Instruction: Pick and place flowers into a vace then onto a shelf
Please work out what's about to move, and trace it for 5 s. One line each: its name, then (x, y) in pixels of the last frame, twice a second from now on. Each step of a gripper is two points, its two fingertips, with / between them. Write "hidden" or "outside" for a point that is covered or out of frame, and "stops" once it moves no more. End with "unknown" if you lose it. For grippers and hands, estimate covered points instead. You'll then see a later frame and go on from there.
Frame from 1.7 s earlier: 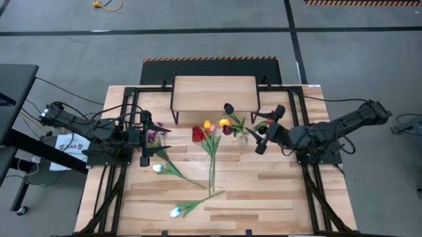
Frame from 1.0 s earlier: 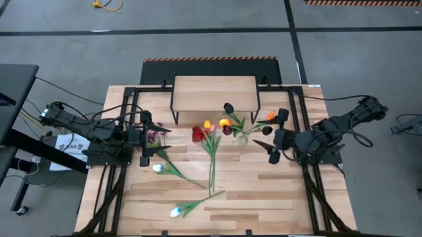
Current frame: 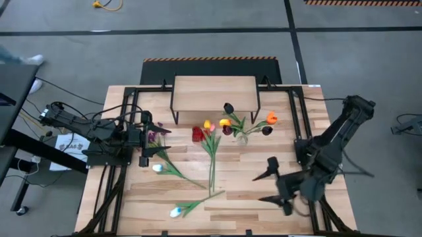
robot's left gripper: (172, 133)/(171, 147) (170, 152)/(164, 165) (170, 151)/(165, 164) (169, 155)/(163, 167) stops
robot's right gripper: (257, 199)/(252, 181) (236, 202)/(238, 186) (218, 184)/(225, 174) (208, 171)/(217, 163) (207, 173)/(215, 165) (207, 178)/(214, 168) (212, 169)/(221, 162) (213, 171)/(222, 163) (210, 197)/(216, 185) (206, 204)/(209, 190) (206, 195)/(210, 182)

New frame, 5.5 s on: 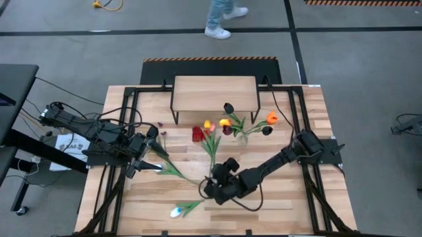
robot's left gripper: (168, 156)/(162, 169) (168, 156)/(162, 169) (168, 156)/(162, 169) (168, 156)/(162, 169) (168, 156)/(162, 169) (168, 156)/(162, 169) (168, 157)/(162, 169) (168, 157)/(162, 169) (168, 157)/(162, 169) (167, 159)/(160, 171) (156, 155)/(148, 167)
robot's right gripper: (205, 175)/(214, 166) (209, 172)/(218, 164) (210, 172)/(219, 165) (213, 172)/(218, 168) (213, 174)/(217, 170) (209, 179)/(215, 170) (209, 180)/(214, 172) (215, 179)/(219, 173) (220, 174)/(225, 169) (210, 166)/(216, 160) (208, 155)/(215, 149)

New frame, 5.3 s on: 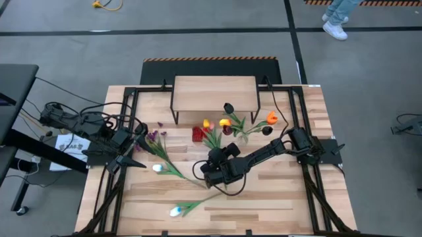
white tulip with pale blue base: (177, 174) (177, 174) (177, 174) (177, 174) (177, 174) (177, 174) (177, 174) (177, 176) (177, 181) (177, 191) (178, 201)
robot's left gripper: (155, 155)/(147, 167) (155, 155)/(147, 167) (155, 155)/(147, 167) (155, 155)/(147, 167) (155, 155)/(147, 167) (156, 153)/(148, 165) (156, 154)/(148, 166) (157, 155)/(150, 166) (157, 154)/(150, 166) (157, 154)/(149, 166) (164, 157)/(157, 169)
robot's right gripper: (210, 153)/(216, 148) (212, 151)/(220, 146) (214, 152)/(220, 148) (211, 156)/(216, 151) (199, 179)/(202, 172) (196, 187)/(197, 179) (194, 188)/(196, 180) (192, 186)/(194, 181) (196, 185)/(196, 185) (193, 207)/(193, 207) (200, 201)/(200, 201)

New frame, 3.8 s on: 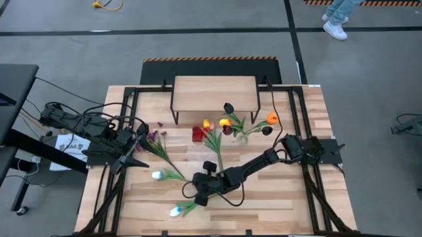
white tulip with pale blue base: (177, 177) (177, 187) (178, 197) (178, 207) (173, 184) stops
robot's left gripper: (157, 154)/(150, 166) (157, 154)/(149, 166) (162, 154)/(155, 166) (169, 156)/(165, 169) (179, 163)/(175, 176) (184, 166)/(180, 179) (192, 176)/(187, 189) (197, 180)/(191, 193) (193, 180)/(189, 192) (189, 188)/(187, 193) (189, 189)/(188, 192)
robot's right gripper: (195, 184)/(195, 184) (194, 194)/(194, 194) (197, 205)/(197, 205) (201, 200)/(201, 200) (195, 184)/(195, 183) stops

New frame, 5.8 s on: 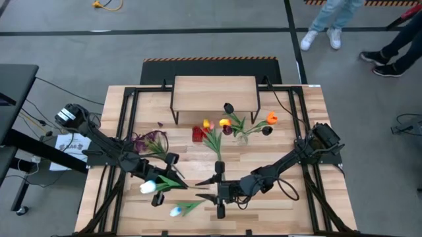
white tulip with pale blue base: (172, 186) (163, 167) (169, 140) (173, 121) (171, 117) (179, 119) (186, 127) (187, 129) stops
robot's left gripper: (187, 189)/(187, 189) (179, 166)/(179, 166) (185, 139)/(185, 139) (188, 123)/(188, 123) (187, 119)/(187, 119) (194, 122)/(194, 122) (194, 122)/(194, 127) (189, 124)/(189, 134) (184, 122)/(184, 134) (174, 124)/(174, 136) (163, 121)/(164, 134)
robot's right gripper: (195, 194)/(195, 185) (197, 207)/(195, 192) (202, 216)/(199, 201) (201, 213)/(199, 199) (202, 213)/(199, 199) (202, 213)/(199, 199) (202, 213)/(200, 198) (203, 211)/(201, 196) (203, 211)/(201, 196) (204, 211)/(202, 196) (205, 204)/(203, 191)

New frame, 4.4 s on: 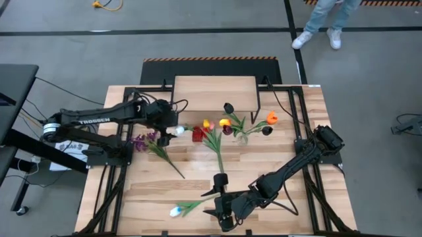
white tulip with bright blue base: (194, 204) (194, 204) (194, 204) (194, 204) (194, 204) (194, 204) (193, 206) (190, 220) (180, 220) (167, 195) (163, 176)
robot's left gripper: (176, 124)/(176, 136) (165, 118)/(166, 131) (164, 142)/(160, 154) (165, 158)/(159, 171) (163, 163)/(156, 175) (163, 163)/(156, 175) (163, 162)/(157, 174) (163, 162)/(157, 174) (164, 160)/(158, 173) (169, 162)/(162, 178) (163, 166)/(156, 182)
robot's right gripper: (203, 211)/(201, 197) (205, 206)/(203, 192) (204, 207)/(202, 194) (200, 214)/(199, 201) (199, 207)/(199, 197) (198, 205)/(198, 201) (196, 207)/(196, 207) (194, 221)/(194, 221) (185, 220)/(185, 220) (166, 190)/(166, 190) (166, 175)/(166, 175)

